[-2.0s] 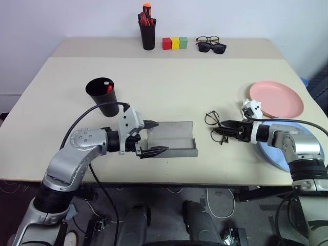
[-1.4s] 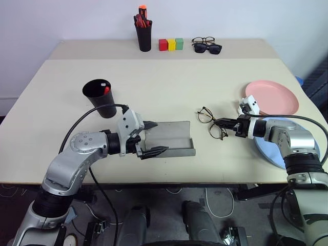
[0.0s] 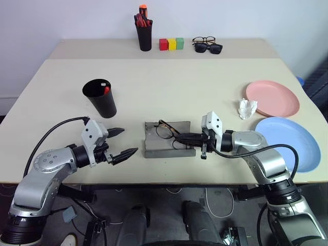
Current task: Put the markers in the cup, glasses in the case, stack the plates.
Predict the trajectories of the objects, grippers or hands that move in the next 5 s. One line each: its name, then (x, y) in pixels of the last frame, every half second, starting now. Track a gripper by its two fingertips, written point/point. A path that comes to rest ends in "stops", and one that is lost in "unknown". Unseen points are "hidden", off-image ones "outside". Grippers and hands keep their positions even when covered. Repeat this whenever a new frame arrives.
round-framed eyeglasses: (173, 136) (170, 143) (172, 144) (174, 144) hidden hidden hidden hidden hidden hidden hidden
gray glasses case: (169, 140) (171, 141) (173, 142) (174, 144) (173, 156) (173, 158) (172, 158) (172, 158) (172, 158) (170, 158) (167, 158)
blue plate: (288, 145) (289, 145) (292, 147) (294, 148) (294, 149) (293, 148) (294, 136) (296, 116) (298, 97) (289, 82) (271, 88)
pink plate: (273, 98) (275, 99) (277, 101) (280, 102) (280, 102) (279, 102) (278, 100) (278, 98) (277, 95) (274, 94) (270, 92)
crumpled white tissue: (248, 109) (249, 109) (252, 110) (254, 111) (254, 111) (253, 111) (253, 111) (254, 111) (255, 112) (253, 112) (250, 110)
left gripper: (125, 130)/(138, 149) (130, 120)/(142, 135) (161, 106)/(165, 110) (169, 111)/(170, 113) (160, 147)/(159, 150) (182, 140)/(181, 150) (191, 131)/(190, 152) (192, 127)/(193, 149) (194, 124)/(196, 147) (184, 119)/(190, 141) (172, 115)/(181, 136)
right gripper: (174, 138)/(175, 135) (187, 153)/(191, 133) (224, 162)/(236, 144) (243, 167)/(259, 148) (243, 160)/(260, 142) (249, 154)/(266, 142) (255, 144)/(269, 136) (263, 128)/(272, 122) (271, 113)/(274, 109) (265, 94)/(270, 92) (250, 95)/(257, 93)

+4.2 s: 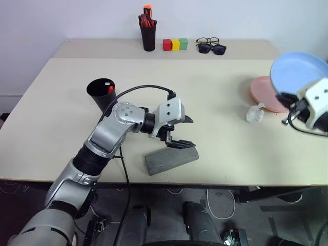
blue plate: (302, 77) (280, 85) (272, 89) (273, 90) (272, 89) (271, 88) stops
pink plate: (277, 95) (272, 93) (271, 93) (272, 93) (271, 93) (269, 92) stops
crumpled white tissue: (255, 113) (251, 111) (250, 110) (254, 111) (258, 109) (255, 107) (254, 106) (254, 106) (251, 105) (252, 97) (262, 78)
left gripper: (194, 122)/(196, 145) (178, 117)/(186, 139) (171, 115)/(180, 135) (169, 114)/(178, 134) (166, 113)/(176, 133) (165, 114)/(176, 133) (163, 114)/(174, 133) (163, 115)/(174, 133) (162, 115)/(172, 133) (160, 114)/(171, 132) (160, 113)/(172, 131)
right gripper: (275, 96)/(279, 93) (259, 92)/(264, 90) (246, 102)/(256, 99) (239, 118)/(254, 113) (246, 114)/(256, 111) (261, 90)/(265, 88) (258, 84)/(273, 81) (252, 101)/(273, 99) (250, 108)/(261, 107) (251, 99)/(254, 98) (260, 80)/(264, 79)

